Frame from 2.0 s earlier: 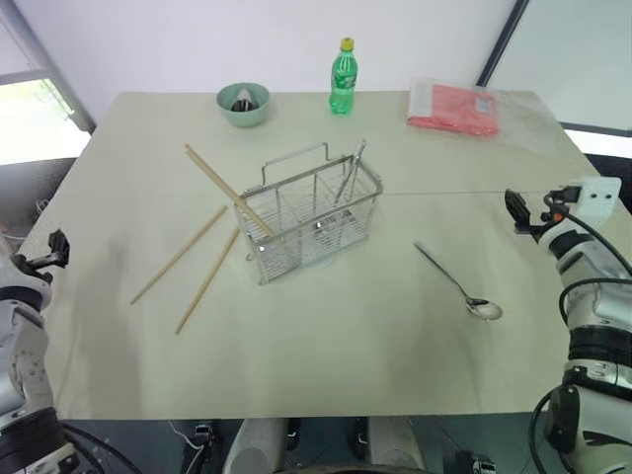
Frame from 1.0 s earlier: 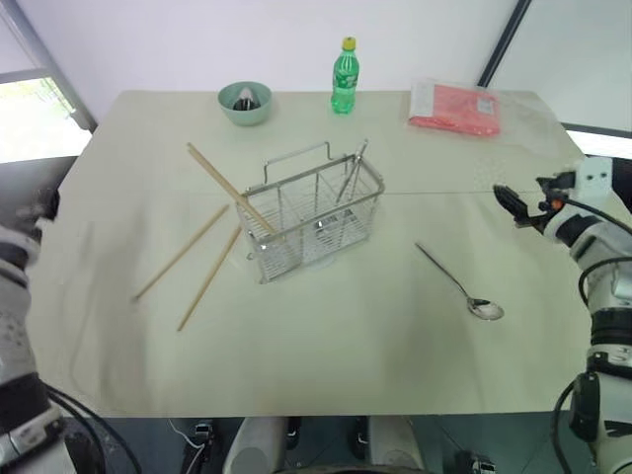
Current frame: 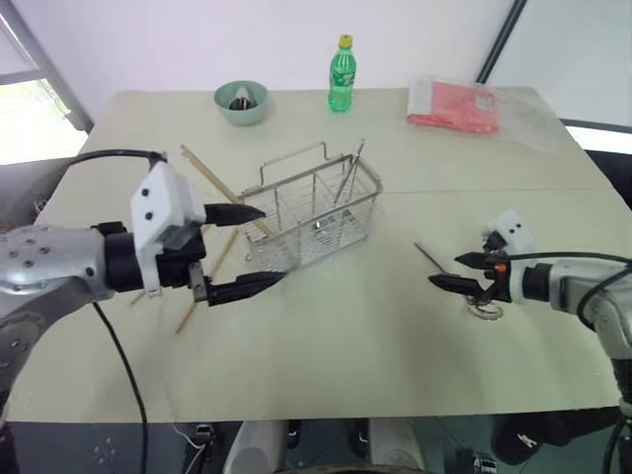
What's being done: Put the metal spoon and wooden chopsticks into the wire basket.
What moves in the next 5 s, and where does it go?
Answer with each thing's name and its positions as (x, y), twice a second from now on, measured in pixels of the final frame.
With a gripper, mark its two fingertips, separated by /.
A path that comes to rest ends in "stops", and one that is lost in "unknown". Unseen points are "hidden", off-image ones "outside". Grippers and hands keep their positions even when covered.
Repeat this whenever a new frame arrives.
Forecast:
metal spoon: (460, 286) (460, 286) (462, 196) (391, 89) (346, 107) (353, 182) (366, 201) stops
wooden chopstick: (179, 255) (179, 255) (179, 255) (179, 255) (179, 255) (179, 255) (179, 255) (179, 255) (179, 255) (158, 239) (150, 58)
left gripper: (267, 214)/(287, 274) (278, 196)/(299, 257) (267, 160)/(295, 212) (253, 135)/(287, 183) (250, 123)/(287, 172) (180, 120)/(222, 156) (99, 122)/(143, 144) (174, 209)/(203, 229) (205, 212)/(221, 226) (187, 203)/(191, 207) outside
right gripper: (428, 278)/(453, 259) (433, 269)/(438, 264) (453, 180)/(458, 177) (383, 67)/(389, 65) (338, 91)/(345, 88) (377, 133)/(385, 117) (430, 184)/(429, 153) (425, 205)/(426, 171) (436, 207)/(443, 173) (440, 212)/(447, 177) (433, 214)/(440, 180)

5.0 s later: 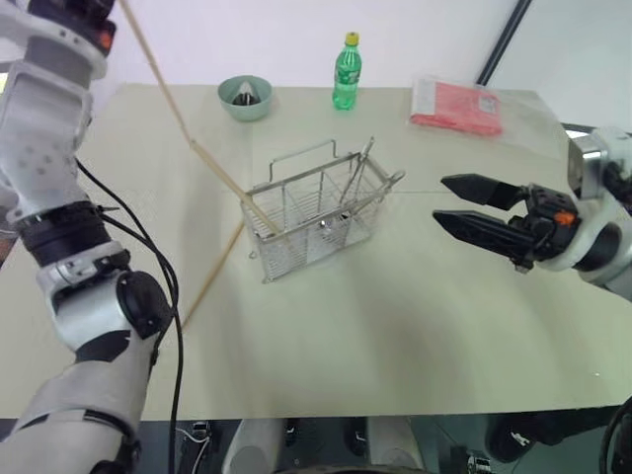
wooden chopstick: (150, 58) (201, 72) (239, 89) (263, 119) (270, 162) stops
wooden chopstick: (208, 280) (208, 280) (208, 280) (208, 280) (208, 280) (208, 280) (208, 280) (212, 277) (203, 259) (146, 177) (89, 95)
left gripper: outside outside (245, 14)/(253, 13) (250, 16)/(258, 15) outside outside (188, 224)/(223, 237) (209, 231)/(239, 249) (212, 226)/(224, 230) (128, 129)/(139, 131) (44, 32)/(54, 32)
right gripper: (433, 214)/(440, 180) (433, 205)/(441, 176) (435, 203)/(444, 176) (436, 198)/(445, 173) (439, 191)/(447, 167) (434, 197)/(441, 174) (428, 202)/(436, 181) (428, 220)/(434, 188) (426, 234)/(432, 192) (425, 230)/(428, 187) (423, 225)/(424, 182)

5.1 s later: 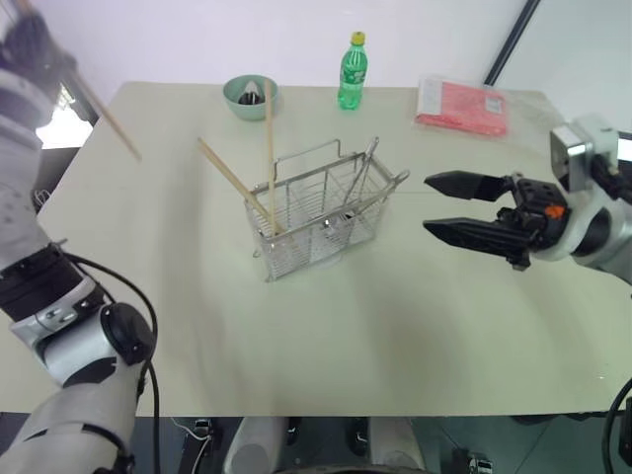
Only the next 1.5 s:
wooden chopstick: (78, 79) (196, 56) (272, 100) (292, 171)
left gripper: (28, 13)/(37, 12) outside (266, 48)/(278, 49) (216, 18)/(269, 27)

